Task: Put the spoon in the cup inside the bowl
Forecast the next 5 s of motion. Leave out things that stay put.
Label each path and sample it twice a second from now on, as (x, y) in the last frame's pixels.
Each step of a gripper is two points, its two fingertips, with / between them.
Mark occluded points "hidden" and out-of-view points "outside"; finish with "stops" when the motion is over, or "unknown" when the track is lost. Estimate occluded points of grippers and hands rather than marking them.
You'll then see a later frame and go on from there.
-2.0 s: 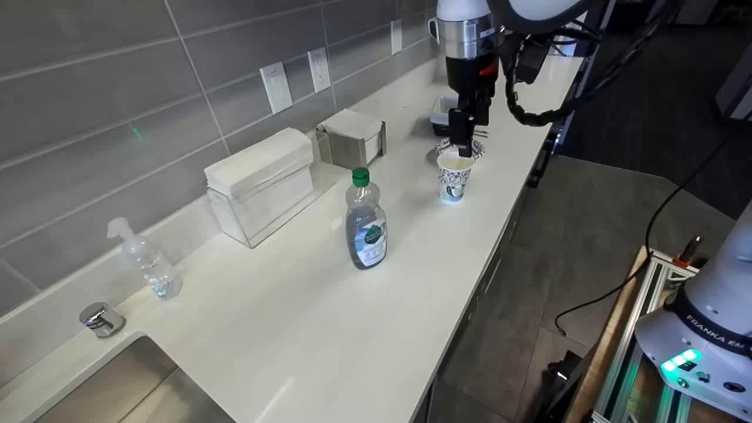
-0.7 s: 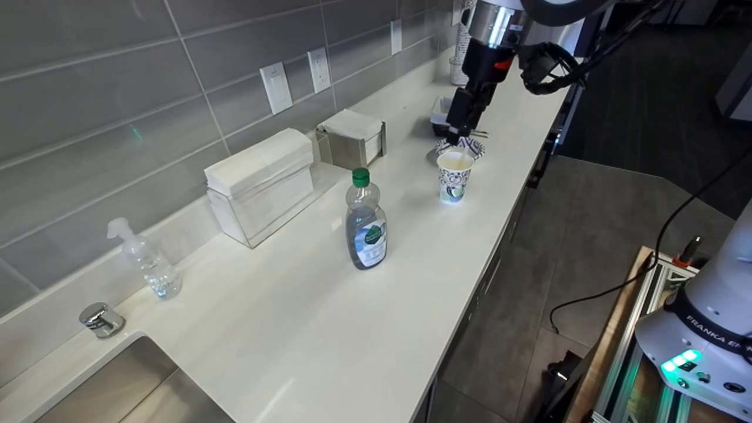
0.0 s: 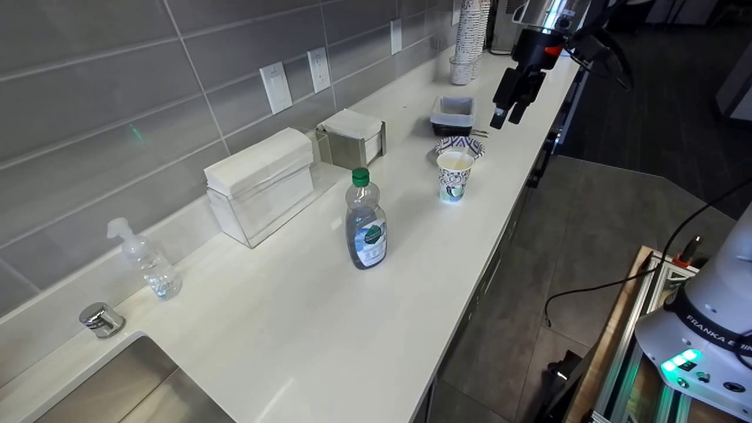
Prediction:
gripper: (512, 123)/(496, 128) (516, 120)/(504, 125) (516, 121)/(503, 126) (506, 125)/(493, 130) (489, 133)/(478, 136) (473, 141)/(462, 143) (466, 150)/(455, 152) (462, 150)/(452, 152) (464, 149)/(454, 150) (467, 152)/(456, 152) (471, 154)/(460, 153)

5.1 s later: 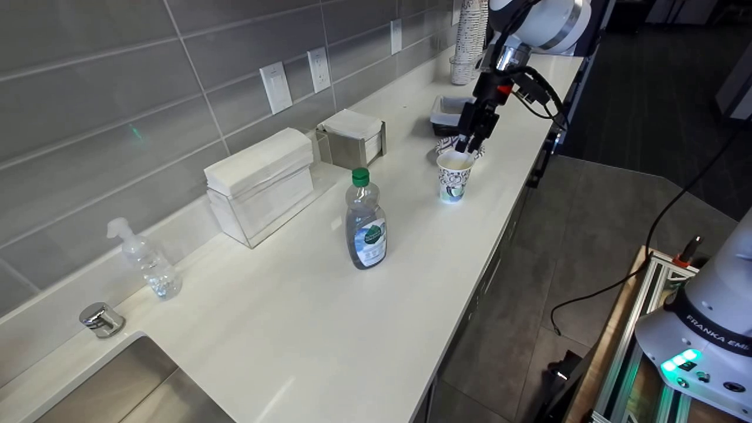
white plastic spoon: (457, 168) (457, 168) (457, 168) (457, 168) (457, 168) (458, 169) (458, 172) (454, 173) (451, 170) (448, 167) (442, 161)
patterned paper cup: (454, 176) (454, 176) (454, 176) (454, 176) (454, 176) (454, 176) (451, 180) (448, 183) (445, 181) (442, 179) (433, 179)
gripper: (472, 154)/(460, 153) (473, 154)/(463, 153) (472, 154)/(463, 153) (471, 156)/(462, 155) (474, 159)/(465, 158) (474, 160)/(467, 160) (472, 160)/(470, 160) (472, 160)/(471, 160) (472, 158)/(472, 158) (465, 148)/(464, 148) (459, 140)/(458, 140)

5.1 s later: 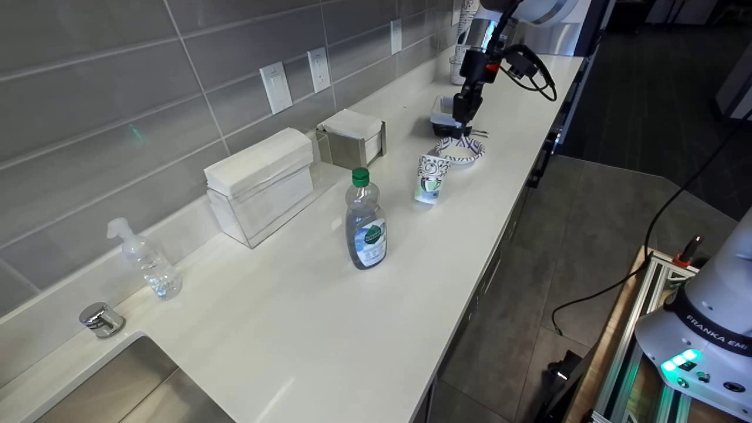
white plastic spoon: (439, 159) (437, 154) (436, 154) (437, 151) (452, 138) (492, 123) (513, 119) (497, 124) (479, 130) (471, 138) (466, 146)
gripper: (457, 139)/(457, 139) (451, 139)/(450, 139) (449, 140)/(449, 140) (450, 134)/(449, 135) (467, 111)/(466, 111) (512, 94)/(511, 94) (533, 91)/(532, 92) (509, 105)/(509, 106) (491, 114)/(490, 115) (483, 124)/(483, 126) (480, 131)/(480, 132)

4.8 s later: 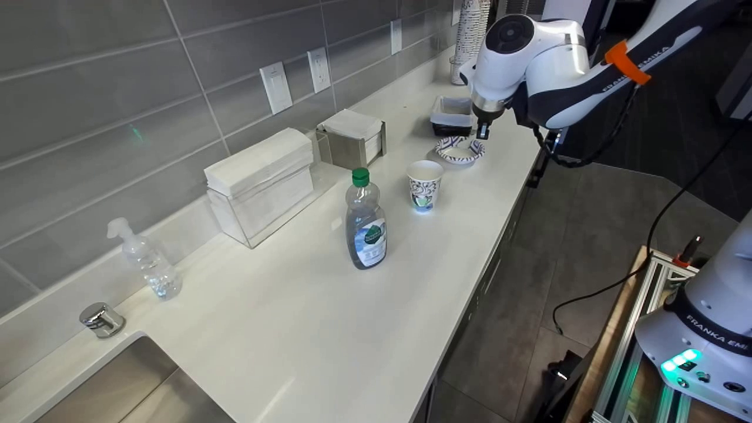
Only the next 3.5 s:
gripper: (480, 128)/(480, 130) (478, 135)/(477, 136) (477, 142)/(477, 143) (478, 143)/(477, 150) (480, 140)/(476, 156) (505, 134)/(492, 157) (538, 84)/(516, 100) (538, 76)/(516, 89)

